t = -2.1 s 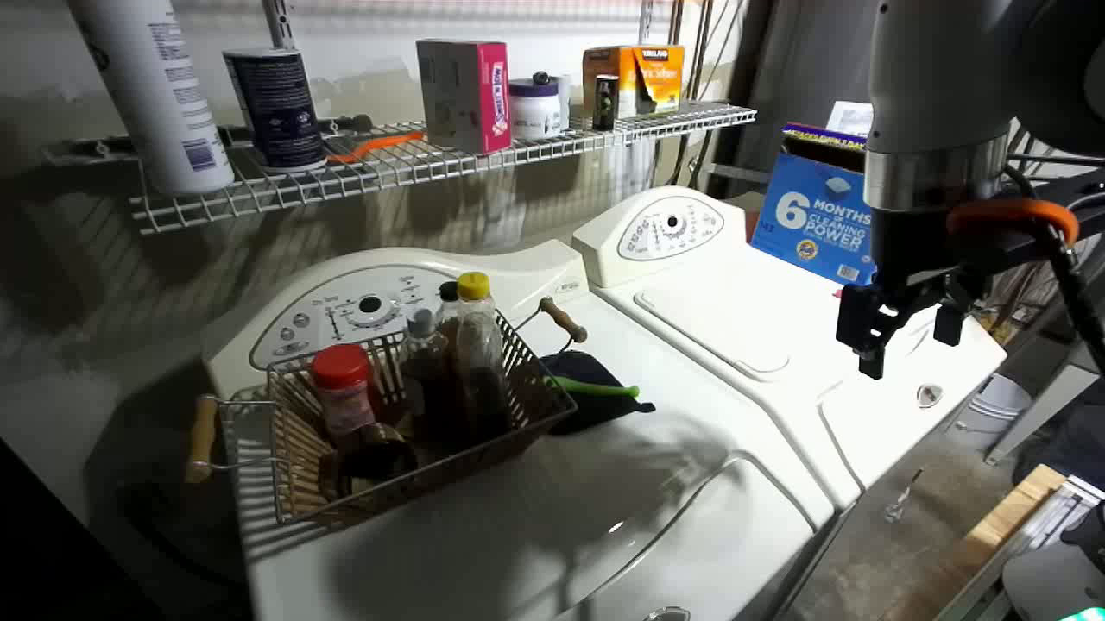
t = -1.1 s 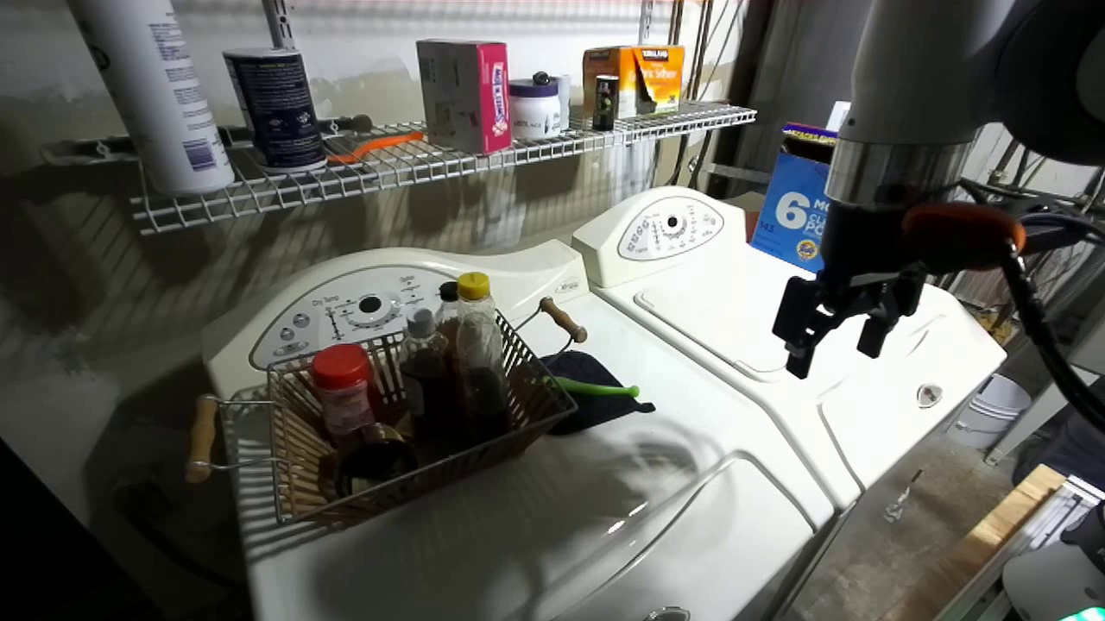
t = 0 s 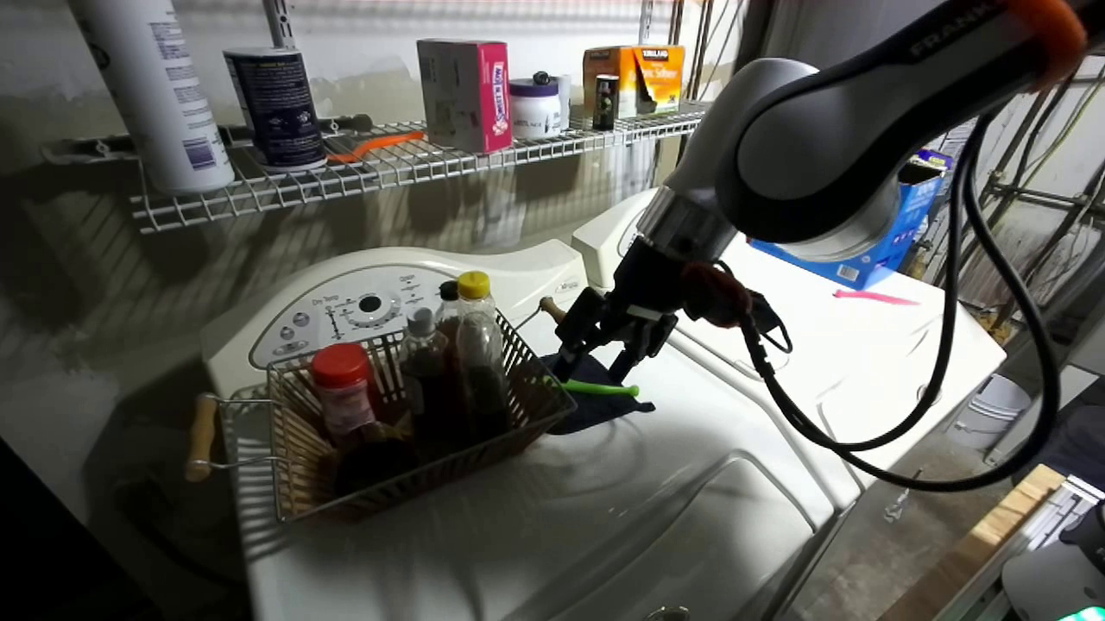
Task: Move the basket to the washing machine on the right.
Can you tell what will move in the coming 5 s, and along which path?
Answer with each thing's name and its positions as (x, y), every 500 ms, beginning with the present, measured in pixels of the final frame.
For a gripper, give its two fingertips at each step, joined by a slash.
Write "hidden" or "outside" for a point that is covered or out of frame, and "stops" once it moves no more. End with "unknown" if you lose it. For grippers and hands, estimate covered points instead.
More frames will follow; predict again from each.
gripper: (613, 376)/(564, 374) (601, 390)/(554, 391) (587, 391)/(540, 390) (574, 405)/(527, 406) (560, 409)/(526, 409) (551, 404)/(524, 403) (539, 408)/(535, 407) (538, 409)/(534, 409) (540, 408)/(536, 408) (543, 407)/(540, 406) (551, 407)/(547, 406)

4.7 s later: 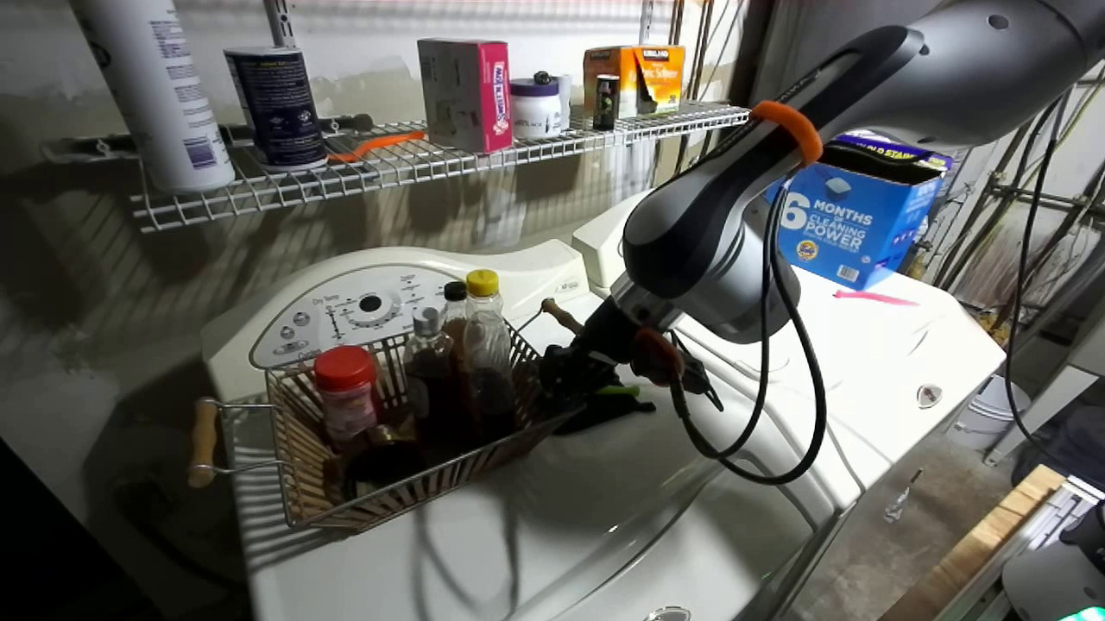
wire basket with wooden handles: (414, 426) (417, 424) (420, 421) (427, 409) (440, 393) (493, 353) (552, 324) (584, 322) (612, 325) (625, 332) (633, 325)
jar with red lid: (352, 400) (355, 400) (358, 398) (363, 384) (374, 365) (428, 323) (494, 298) (530, 297) (559, 300) (569, 307) (575, 301)
bottle with yellow cap: (490, 361) (493, 356) (497, 350) (507, 337) (521, 321) (559, 290) (611, 276) (643, 276) (670, 279) (680, 285) (684, 278)
bottle with grey cap: (439, 388) (441, 385) (445, 381) (452, 367) (463, 350) (505, 315) (563, 295) (596, 295) (622, 298) (630, 305) (634, 299)
bottle with black cap: (463, 352) (465, 350) (469, 347) (477, 334) (489, 319) (533, 292) (589, 278) (622, 277) (649, 280) (658, 289) (662, 284)
gripper: (545, 406)/(541, 406) (552, 406)/(548, 406) (555, 403)/(552, 402) (564, 394)/(560, 394) (572, 375)/(569, 374) (608, 348)/(605, 347) (656, 331)/(653, 329) (705, 329)/(702, 328) (711, 329)/(707, 328) (720, 343)/(717, 342) (726, 336)/(723, 334)

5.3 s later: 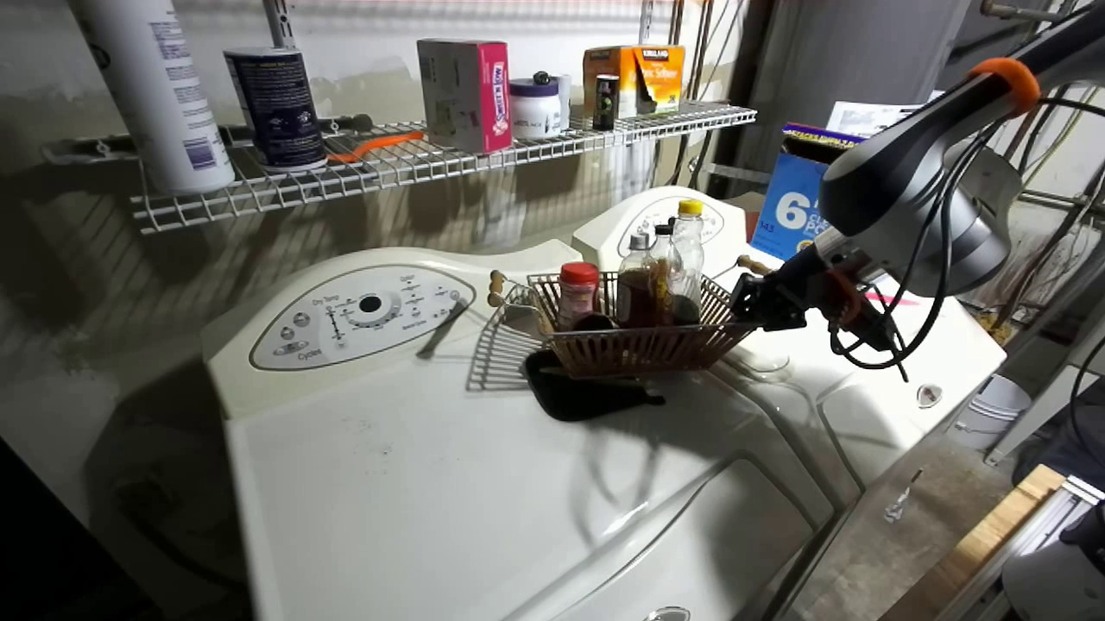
wire basket with wooden handles: (637, 323) (658, 303) (695, 290) (732, 277) (768, 265) (789, 258) (780, 263) (763, 271) (756, 274) stops
jar with red lid: (577, 298) (601, 279) (645, 266) (690, 253) (733, 240) (757, 232) (750, 236) (737, 243) stops
bottle with yellow cap: (685, 274) (703, 256) (743, 247) (783, 238) (822, 228) (844, 222) (835, 227) (817, 237) (807, 244) stops
bottle with grey cap: (635, 295) (656, 274) (699, 263) (743, 253) (783, 241) (804, 234) (796, 238) (780, 245) (771, 249) stops
bottle with black cap: (663, 281) (682, 267) (722, 257) (764, 247) (803, 237) (824, 230) (814, 235) (797, 243) (789, 247) stops
gripper: (727, 330)/(724, 328) (741, 316)/(738, 314) (760, 305)/(757, 302) (802, 293)/(799, 291) (846, 287)/(843, 284) (866, 279)/(863, 276) (856, 285)/(854, 282) (836, 296)/(833, 293) (837, 291)/(828, 281) (846, 284)/(816, 258) (872, 259)/(823, 239)

